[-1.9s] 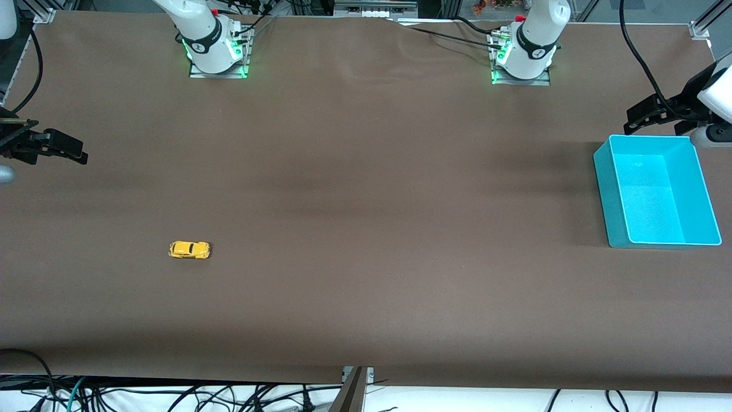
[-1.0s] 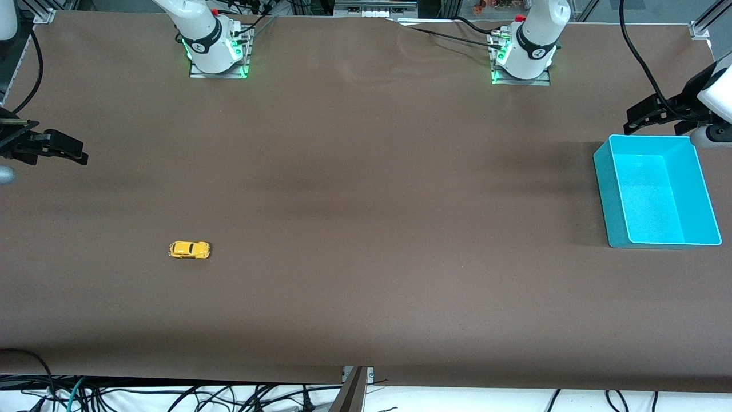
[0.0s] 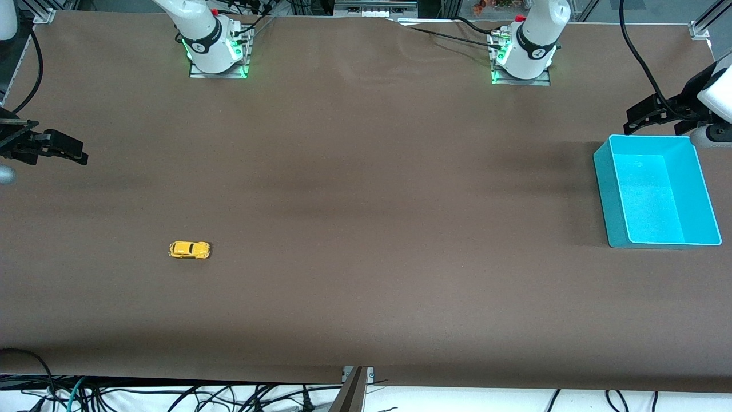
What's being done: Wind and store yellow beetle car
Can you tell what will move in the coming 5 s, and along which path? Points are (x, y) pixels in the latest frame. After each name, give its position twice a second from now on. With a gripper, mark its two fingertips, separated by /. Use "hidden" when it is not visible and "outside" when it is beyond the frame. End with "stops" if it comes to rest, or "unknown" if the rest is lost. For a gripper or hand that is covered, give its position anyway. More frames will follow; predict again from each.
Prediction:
robot's right gripper: (38, 160)/(84, 160) (37, 160)/(83, 160) (53, 170)/(96, 169) (90, 185)/(130, 181) (121, 220)/(152, 202) (144, 253)/(163, 224) (164, 264)/(176, 233) (179, 265)/(187, 234) (180, 266)/(186, 236) (182, 261)/(186, 241) (183, 258)/(185, 245)

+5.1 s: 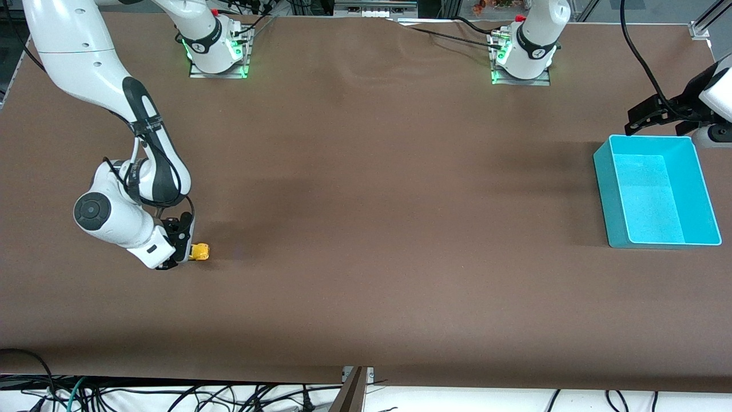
yellow toy beetle car: (189, 252) (179, 252) (170, 251) (164, 251) (158, 250) (155, 250) (203, 249) (316, 247) (419, 246) (465, 246) (473, 246)
robot's right gripper: (183, 258)/(185, 245) (173, 258)/(176, 245) (163, 257)/(166, 245) (156, 257)/(159, 244) (151, 256)/(154, 244) (147, 256)/(150, 243) (148, 272)/(156, 240) (140, 272)/(151, 239) (122, 265)/(140, 231) (90, 235)/(120, 206) (73, 208)/(110, 188)

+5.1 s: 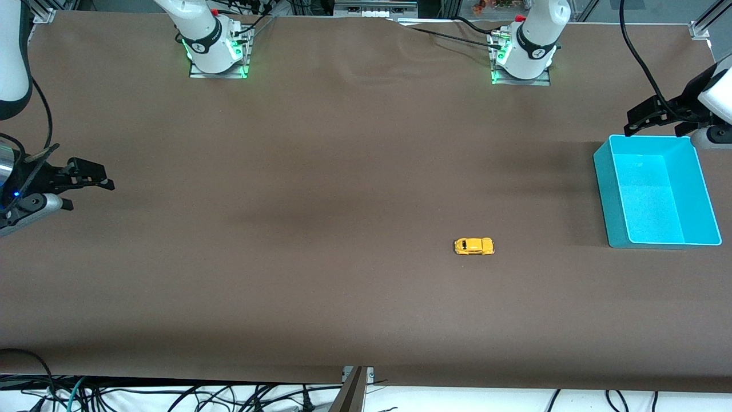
robot's left gripper: (628, 131)/(675, 131) (632, 136)/(679, 135) (630, 136)/(678, 136) (622, 140)/(669, 140) (565, 182)/(607, 187) (507, 200)/(543, 213) (489, 207)/(512, 232) (480, 215)/(489, 245) (466, 225)/(469, 255) (475, 229)/(478, 259) (467, 228)/(471, 257)
robot's right gripper: (74, 204)/(111, 186) (52, 197)/(95, 185) (12, 191)/(66, 180) (12, 160)/(65, 154) (30, 151)/(79, 150) (38, 152)/(85, 150) stops

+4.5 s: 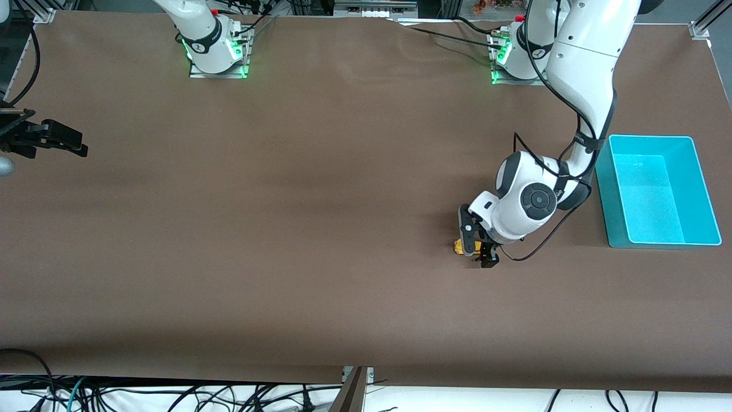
yellow toy beetle car: (474, 246) (474, 247) (474, 247) (501, 242) (543, 227) (595, 196) (646, 166) (641, 165) (635, 164) stops
robot's left gripper: (475, 229)/(478, 259) (467, 228)/(471, 257) (470, 238)/(473, 257) (480, 246)/(483, 261) (564, 213)/(570, 230) (625, 174)/(632, 191) (646, 159)/(650, 174) (637, 153)/(637, 167) (633, 159)/(633, 172) (635, 154)/(635, 182) (647, 169)/(650, 200)

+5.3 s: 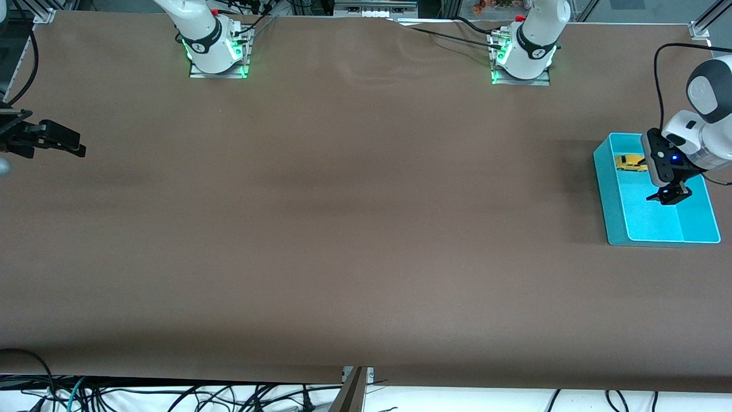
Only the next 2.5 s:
robot's left gripper: (642, 166)/(652, 198) (630, 163)/(659, 192) (619, 138)/(660, 157) (597, 138)/(642, 147) (585, 138)/(634, 143) (583, 143)/(631, 149)

